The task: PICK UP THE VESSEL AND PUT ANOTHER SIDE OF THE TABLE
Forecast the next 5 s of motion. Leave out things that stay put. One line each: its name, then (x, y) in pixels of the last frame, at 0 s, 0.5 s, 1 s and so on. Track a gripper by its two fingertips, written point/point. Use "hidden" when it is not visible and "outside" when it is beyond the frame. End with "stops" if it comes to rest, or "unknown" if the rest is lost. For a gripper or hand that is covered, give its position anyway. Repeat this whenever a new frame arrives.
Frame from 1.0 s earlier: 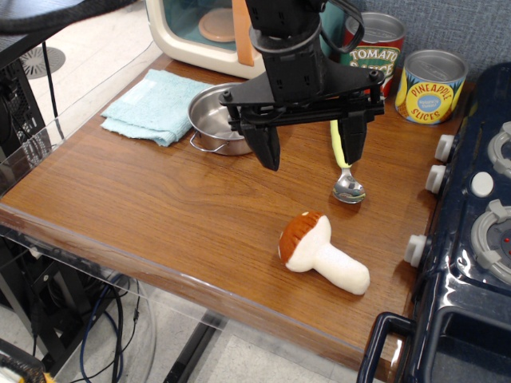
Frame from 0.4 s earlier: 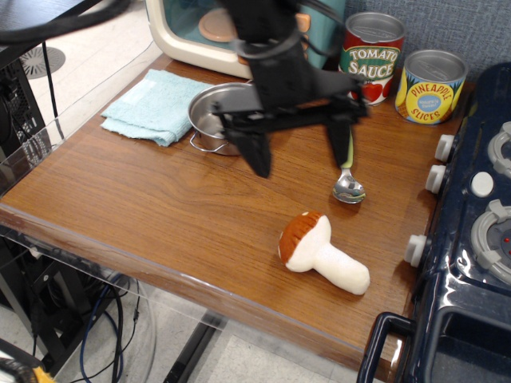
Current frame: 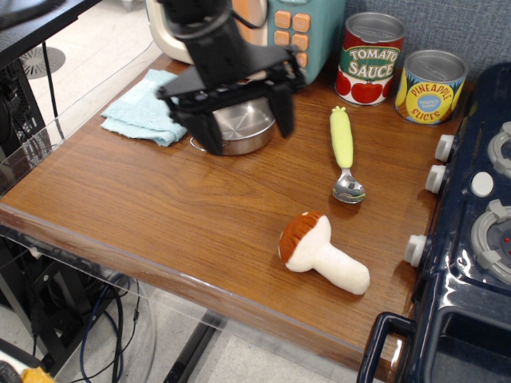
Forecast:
small steel pot: (234, 119) (234, 119) (234, 119) (234, 119) (239, 118) (250, 116) (235, 117) (191, 112) (146, 108) (106, 144) (72, 170)
black robot gripper: (216, 154)/(287, 136) (174, 120)/(234, 102) (160, 114)/(214, 97) (166, 125)/(218, 110) (184, 135)/(224, 124) (204, 134)/(219, 129) (189, 135)/(202, 130) (142, 133)/(155, 127) (95, 131)/(107, 124) (58, 166)/(71, 158) (25, 197)/(39, 188)

